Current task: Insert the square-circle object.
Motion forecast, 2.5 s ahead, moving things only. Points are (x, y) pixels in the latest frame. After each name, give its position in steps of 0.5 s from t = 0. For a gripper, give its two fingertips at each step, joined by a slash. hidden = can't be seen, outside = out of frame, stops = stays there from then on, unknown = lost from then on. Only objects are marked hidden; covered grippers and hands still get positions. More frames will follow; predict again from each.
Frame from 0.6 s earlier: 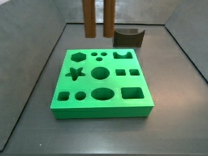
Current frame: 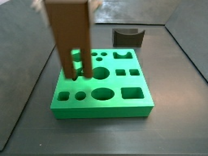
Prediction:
brown square-circle peg: (72, 38) (58, 64) (58, 67) (60, 69) (62, 70) (63, 79)
gripper: (81, 24)/(60, 24) (67, 51)/(45, 52) (67, 55)/(46, 56) (68, 55)/(47, 56) (71, 59)/(51, 59) (74, 72)/(55, 72)

